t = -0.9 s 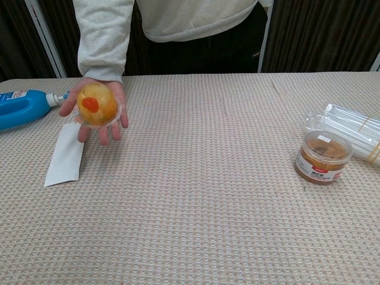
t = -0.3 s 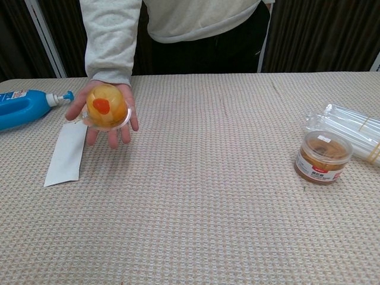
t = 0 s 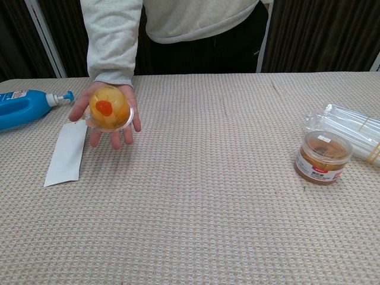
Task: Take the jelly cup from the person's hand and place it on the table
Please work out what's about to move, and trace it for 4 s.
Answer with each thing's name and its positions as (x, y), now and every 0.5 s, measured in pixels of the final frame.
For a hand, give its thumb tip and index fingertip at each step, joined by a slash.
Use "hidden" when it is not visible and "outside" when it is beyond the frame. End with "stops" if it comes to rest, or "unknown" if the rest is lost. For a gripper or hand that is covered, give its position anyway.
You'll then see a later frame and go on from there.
orange fruit jelly cup: (110, 109) (104, 110) (104, 109) (111, 90) (94, 74) (41, 99) (20, 171) (34, 206) (34, 207)
five-fingered robot hand: outside (23, 119)/(51, 70) (85, 125)/(109, 80) (99, 109)/(118, 70) (87, 97)/(104, 58) (34, 126)/(56, 84) (0, 189)/(35, 145) (0, 211)/(47, 160) outside
human hand: (71, 120)/(93, 146) (66, 121)/(87, 147) (68, 119)/(86, 146) (60, 118)/(80, 140) (57, 117)/(79, 137) (61, 116)/(84, 136) (62, 113)/(85, 133) (62, 109)/(85, 129) (62, 107)/(85, 126)

